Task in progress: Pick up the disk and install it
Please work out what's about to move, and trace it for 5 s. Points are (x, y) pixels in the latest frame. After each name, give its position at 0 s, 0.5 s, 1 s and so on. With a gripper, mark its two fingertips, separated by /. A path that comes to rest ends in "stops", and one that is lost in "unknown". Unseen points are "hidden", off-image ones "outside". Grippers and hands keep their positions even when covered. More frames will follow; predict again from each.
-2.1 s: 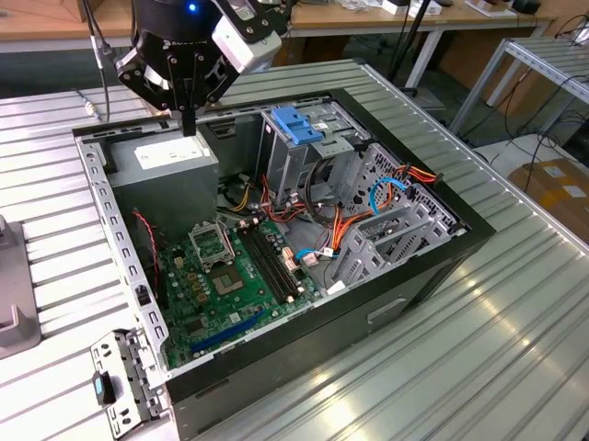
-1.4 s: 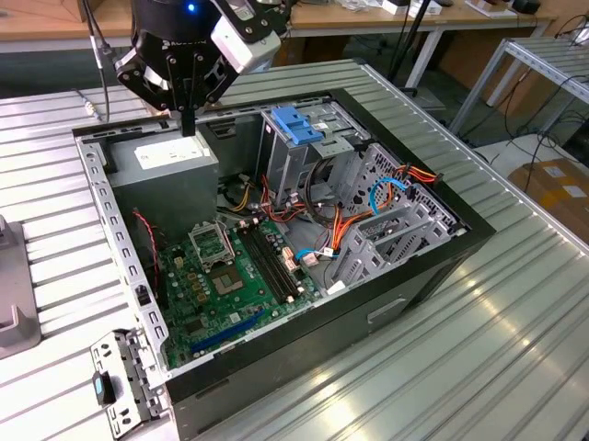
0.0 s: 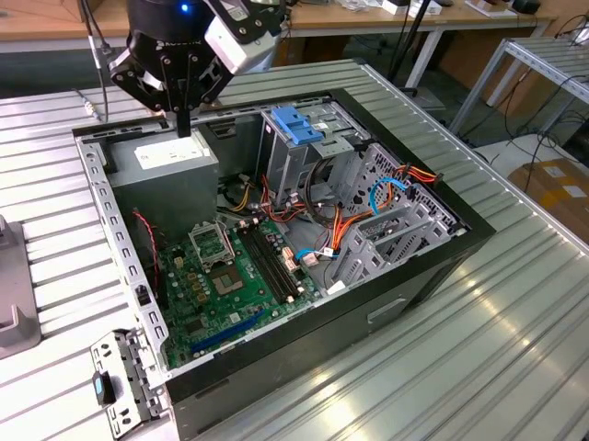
gripper: (183, 134)/(183, 134) (182, 135)/(182, 135) (180, 135)/(180, 135) (178, 135)/(178, 136) (176, 136)/(176, 136) (174, 136)/(174, 136) (172, 137)/(172, 137) (169, 137)/(169, 137) stops

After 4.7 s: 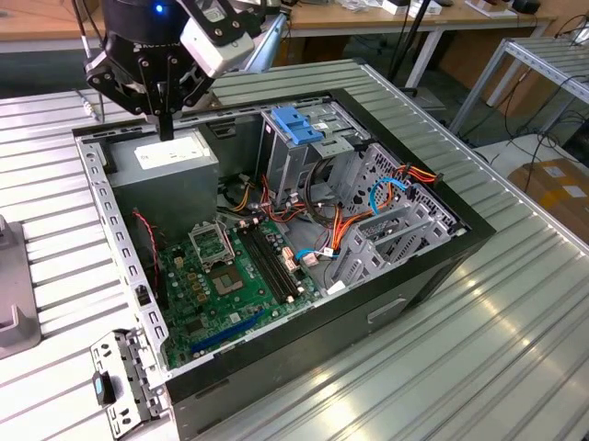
gripper: (166, 138)/(166, 138) (164, 138)/(164, 138) (163, 139)/(162, 139) (162, 139)/(162, 139) (160, 139)/(160, 139) (159, 139)/(159, 140) (156, 140)/(156, 140) (154, 140)/(154, 140) stops

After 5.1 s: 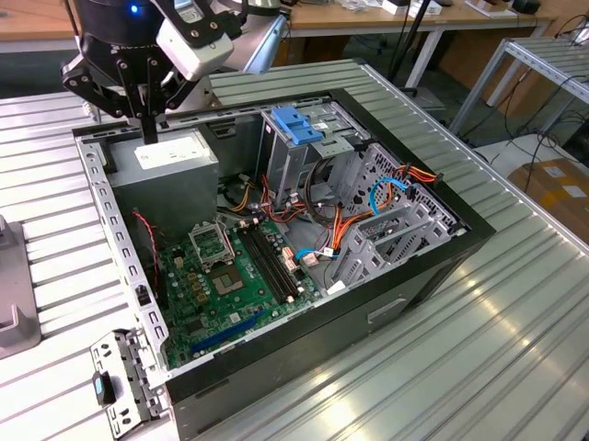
gripper: (151, 141)/(150, 141) (150, 141)/(149, 141) (148, 142)/(148, 142) (146, 142)/(146, 142) (144, 142)/(144, 142) (142, 143)/(142, 143) (140, 143)/(140, 143) (138, 144)/(138, 144) (136, 144)/(136, 144) stops

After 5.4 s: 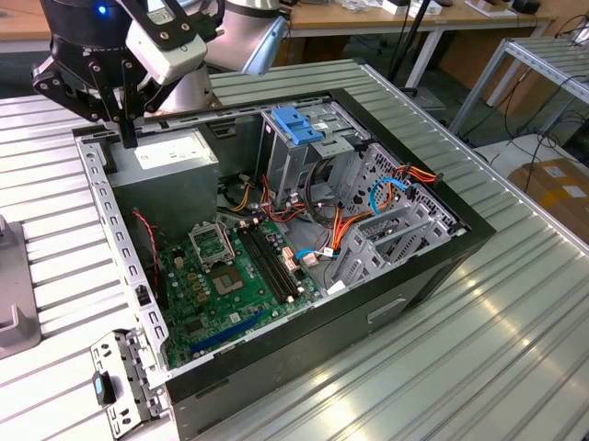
gripper: (130, 145)/(130, 145) (128, 146)/(128, 146) (126, 146)/(126, 146) (123, 147)/(123, 147) (121, 147)/(121, 147) (118, 148)/(118, 148) (117, 148)/(116, 148) (115, 148)/(114, 149) (113, 149)/(113, 149) stops

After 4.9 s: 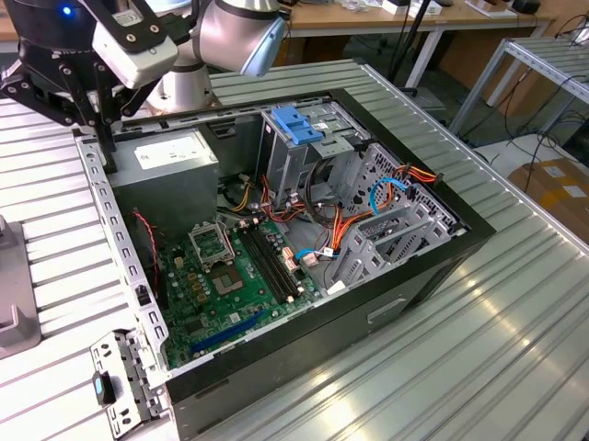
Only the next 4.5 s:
gripper: (109, 150)/(109, 150) (107, 150)/(106, 150) (105, 150)/(105, 151) (103, 151)/(103, 151) (101, 151)/(101, 151) (98, 152)/(97, 152) (94, 153)/(94, 153) (91, 154)/(90, 154) (88, 154)/(88, 154) (85, 155)/(84, 155)

